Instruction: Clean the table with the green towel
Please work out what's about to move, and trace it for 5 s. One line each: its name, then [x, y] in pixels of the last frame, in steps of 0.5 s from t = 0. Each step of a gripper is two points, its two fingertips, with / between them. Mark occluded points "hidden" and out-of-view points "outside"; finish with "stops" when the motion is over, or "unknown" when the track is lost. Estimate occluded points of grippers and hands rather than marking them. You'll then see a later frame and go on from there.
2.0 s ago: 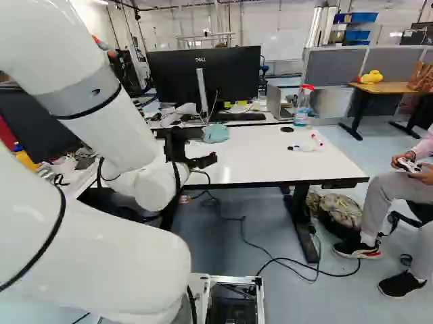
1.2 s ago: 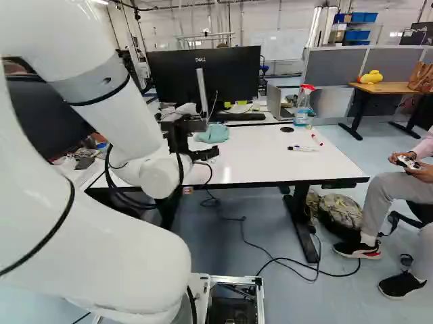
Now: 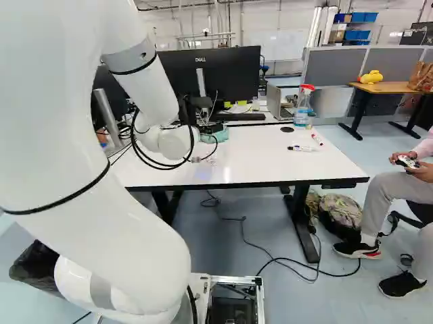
robot's right gripper: [194, 126]/[221, 126] [196, 122]/[222, 122] [199, 119]/[223, 118] [201, 120]/[224, 119] [203, 122]/[225, 122] [205, 125]/[226, 125] [205, 130]/[226, 130] [205, 134]/[226, 135] [212, 135]/[220, 136] [214, 133]/[218, 133] [214, 128]/[218, 128]

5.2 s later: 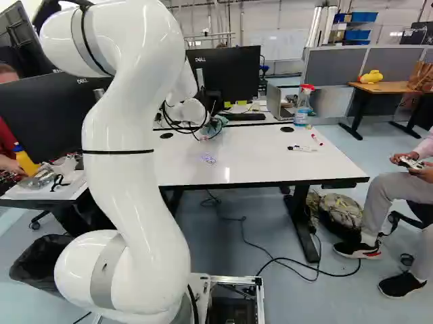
green towel: [213, 126] [212, 128] [210, 132] [207, 136] [205, 141] [202, 145] [201, 149] [201, 154] [201, 159] [200, 162] [200, 163]
robot's right gripper: [213, 126]/[217, 126] [211, 128]/[216, 129] [209, 132]/[214, 132] [206, 137]/[211, 137] [203, 141]/[208, 141] [200, 146]/[205, 146] [199, 150]/[204, 150] [199, 155]/[204, 155] [198, 160]/[203, 160] [198, 165]/[203, 165] [200, 166]/[205, 166]

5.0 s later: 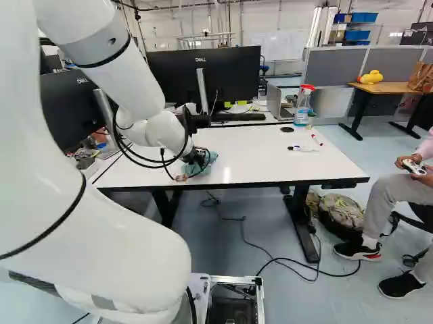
green towel: [200, 163] [207, 166] [217, 162] [221, 156] [222, 151] [218, 149] [210, 152] [206, 156] [207, 156] [212, 153] [211, 150]
robot's right gripper: [200, 166]/[205, 166] [210, 167]/[215, 168] [220, 164]/[225, 165] [223, 158]/[228, 158] [223, 152]/[228, 153] [218, 149]/[222, 150] [209, 153]/[213, 153] [205, 158]/[210, 158] [210, 160]/[215, 160] [213, 154]/[218, 155] [215, 149]/[219, 149]

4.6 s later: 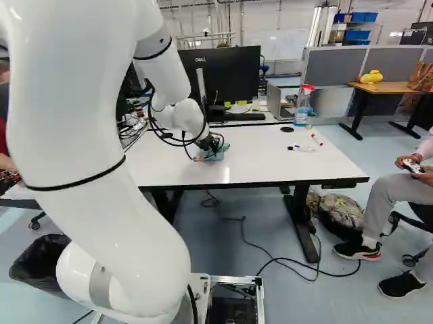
green towel: [212, 152] [210, 149] [208, 148] [205, 153] [204, 158] [205, 161] [195, 160] [185, 161] [176, 162] [177, 161] [183, 154]
robot's right gripper: [214, 153]/[218, 154] [214, 148]/[219, 148] [207, 149]/[212, 149] [204, 154]/[209, 154] [205, 160]/[209, 160] [206, 162]/[211, 162] [196, 159]/[201, 159] [185, 161]/[190, 160] [176, 162]/[181, 162] [176, 162]/[181, 162] [183, 155]/[188, 155]

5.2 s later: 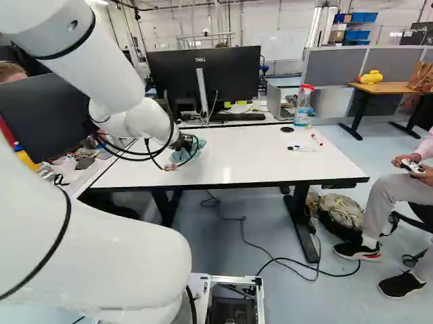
green towel: [187, 151] [198, 141] [207, 137] [212, 131] [215, 127] [217, 123] [219, 119] [219, 120] [219, 134] stops
robot's right gripper: [187, 151]/[193, 151] [198, 142]/[203, 142] [208, 138]/[212, 138] [212, 133]/[216, 134] [214, 129]/[219, 129] [216, 125]/[221, 125] [218, 122]/[223, 122] [218, 119]/[225, 119] [211, 118]/[231, 119] [207, 119]/[230, 120] [202, 123]/[225, 123]

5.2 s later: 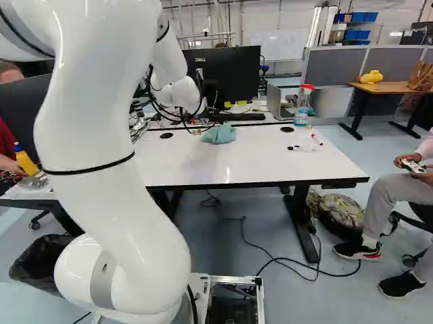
robot's right gripper: [199, 124]/[223, 125] [192, 128]/[217, 129] [185, 133]/[211, 133] [180, 136]/[208, 136] [181, 136]/[208, 136] [182, 138]/[209, 138] [184, 142]/[211, 142] [185, 147]/[213, 147] [185, 152]/[214, 152] [185, 154]/[215, 154] [185, 155]/[215, 155]

